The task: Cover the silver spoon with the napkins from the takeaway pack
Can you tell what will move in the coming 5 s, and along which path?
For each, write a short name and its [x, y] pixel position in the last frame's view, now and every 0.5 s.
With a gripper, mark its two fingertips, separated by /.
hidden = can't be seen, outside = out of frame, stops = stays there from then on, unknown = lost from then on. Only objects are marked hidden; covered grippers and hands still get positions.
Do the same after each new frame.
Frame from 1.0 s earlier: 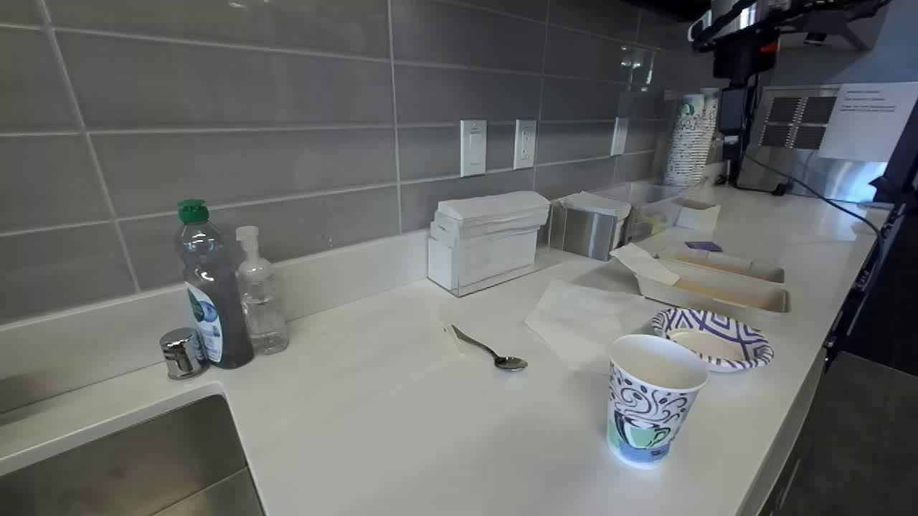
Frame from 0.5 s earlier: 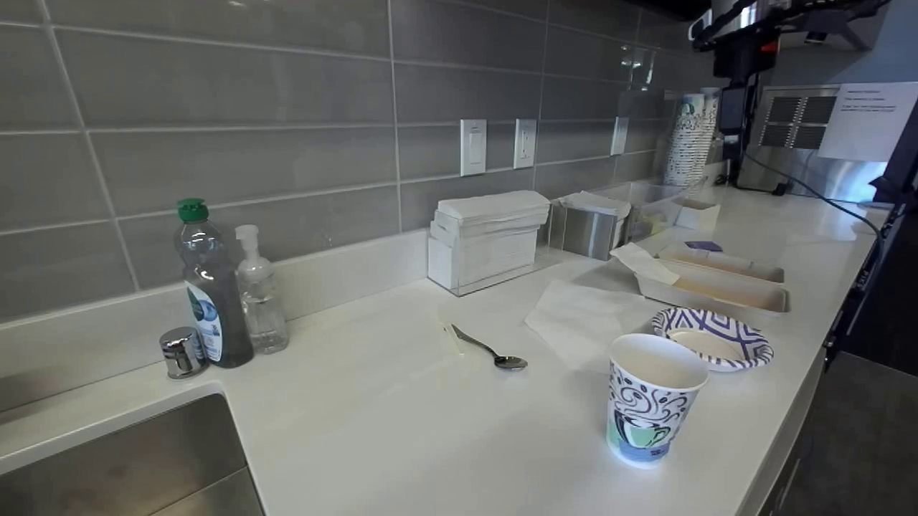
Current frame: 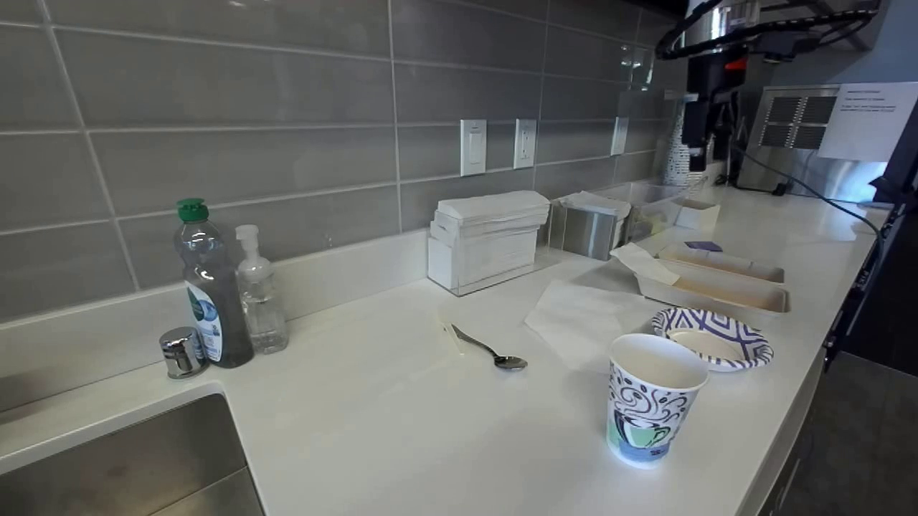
white paper napkins: [644, 264] [644, 264] [644, 264] [645, 264] [646, 262] [648, 252] [641, 237] [622, 231] [609, 233] [555, 234] [512, 249]
gripper: [719, 160]/[698, 172] [673, 197]/[636, 209] [648, 225]/[604, 236] [646, 244]/[611, 255] [644, 257]/[630, 263] [638, 242]/[637, 242] [640, 222]/[640, 222] [612, 216]/[612, 216] [609, 217]/[609, 217] [557, 213]/[556, 213] [510, 230]/[510, 230]

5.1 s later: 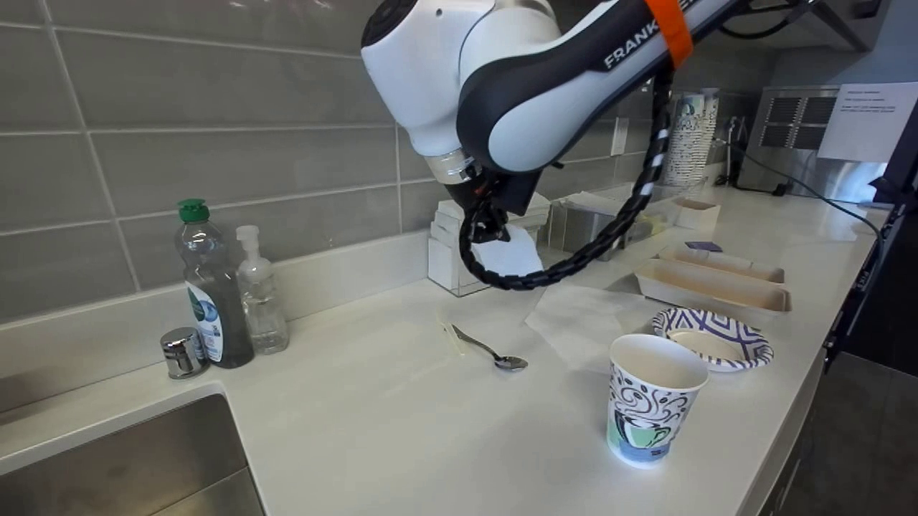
white paper napkins: [506, 251] [486, 281] [466, 308] [442, 317] [448, 301] [465, 304] [482, 306] [483, 306] [478, 303] [478, 321] [476, 335]
gripper: [505, 234]/[505, 235] [475, 271]/[475, 272] [452, 297]/[452, 297] [426, 311]/[424, 316] [441, 267]/[428, 302] [488, 233]/[472, 284] [497, 220]/[480, 270] [483, 227]/[461, 274] [466, 225]/[441, 269] [467, 230]/[443, 273] [476, 238]/[453, 282]

